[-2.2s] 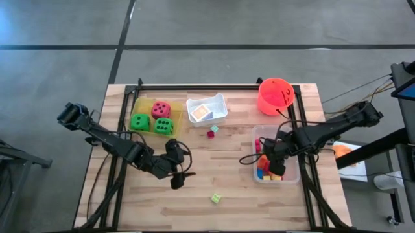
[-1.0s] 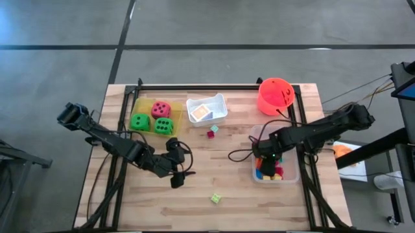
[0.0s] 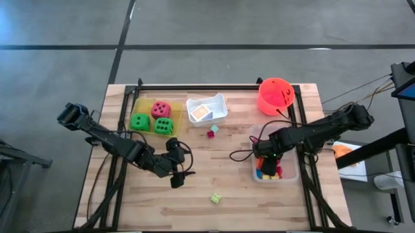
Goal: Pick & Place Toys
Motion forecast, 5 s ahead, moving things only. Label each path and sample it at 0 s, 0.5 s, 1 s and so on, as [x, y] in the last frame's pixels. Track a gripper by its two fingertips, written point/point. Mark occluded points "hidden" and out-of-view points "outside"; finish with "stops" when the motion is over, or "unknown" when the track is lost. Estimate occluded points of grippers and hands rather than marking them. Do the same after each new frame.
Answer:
robot's left gripper: [192, 153]/[195, 172] [192, 153]/[195, 172] [192, 153]/[195, 172] [192, 153]/[195, 172] [193, 153]/[197, 171] [200, 165]/[202, 184] [191, 164]/[194, 179] [183, 165]/[185, 176] [173, 161]/[175, 170] stops
robot's right gripper: [269, 164]/[270, 159] [268, 164]/[270, 159] [268, 166]/[271, 160] [268, 167]/[271, 161] [266, 163]/[269, 157] [263, 163]/[266, 156] [252, 173]/[254, 165] [232, 186]/[232, 177] [219, 194]/[217, 186] [221, 200]/[217, 193] [218, 203]/[213, 196]

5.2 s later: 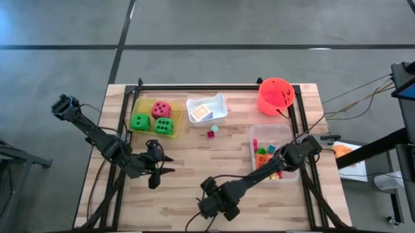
robot's right gripper: [218, 203]/[213, 197] [218, 202]/[213, 196] [219, 200]/[215, 195] [220, 199]/[217, 194] [228, 184]/[226, 178] [256, 159]/[256, 153] [263, 159]/[264, 153] [265, 161]/[265, 156] [265, 158]/[266, 153] [267, 156]/[268, 151] [270, 155]/[271, 150]

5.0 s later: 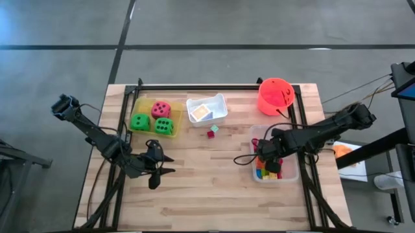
robot's left gripper: [174, 161]/[175, 170] [174, 162]/[175, 170] [174, 162]/[175, 170] [174, 162]/[175, 170] [179, 149]/[182, 156] [180, 150]/[182, 157] [174, 159]/[175, 165] [171, 166]/[171, 171] stops
robot's right gripper: [270, 155]/[271, 150] [267, 157]/[268, 153] [266, 161]/[268, 152] [266, 163]/[269, 149] [269, 162]/[274, 148] [258, 154]/[269, 143] [225, 127]/[239, 119] [208, 128]/[221, 121] [207, 136]/[219, 129] [203, 139]/[216, 134] [202, 138]/[214, 133]

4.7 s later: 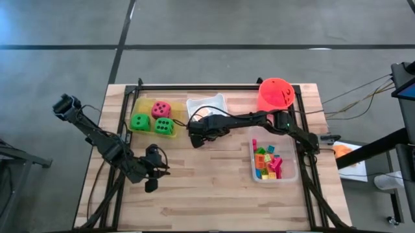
robot's right gripper: [203, 139]/[215, 134] [205, 138]/[214, 134] [209, 139]/[214, 137] [213, 145]/[216, 141] [231, 152]/[234, 147] [263, 156]/[265, 151] [268, 161]/[269, 156] [268, 160]/[269, 155] [267, 158]/[268, 154] [266, 160]/[267, 155] [265, 162]/[269, 154]

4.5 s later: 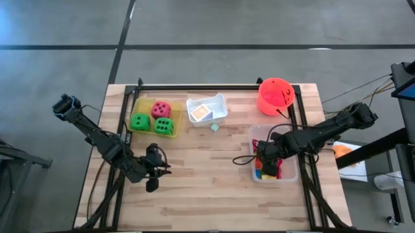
robot's right gripper: [266, 160]/[267, 155] [265, 163]/[269, 153] [265, 163]/[271, 151] [261, 158]/[271, 149] [246, 134]/[258, 126] [220, 130]/[231, 122] [212, 134]/[221, 126] [209, 133]/[218, 124] [210, 131]/[218, 123] [210, 131]/[219, 124] [213, 129]/[217, 126]

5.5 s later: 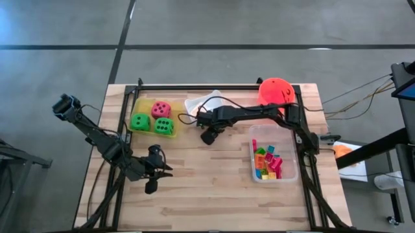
robot's right gripper: [214, 131]/[217, 128] [219, 146]/[221, 141] [239, 153]/[241, 148] [267, 156]/[268, 151] [269, 159]/[270, 154] [264, 155]/[264, 149] [263, 156]/[264, 151] [264, 157]/[264, 152] [263, 160]/[265, 149] [262, 161]/[265, 147] [259, 159]/[261, 148]

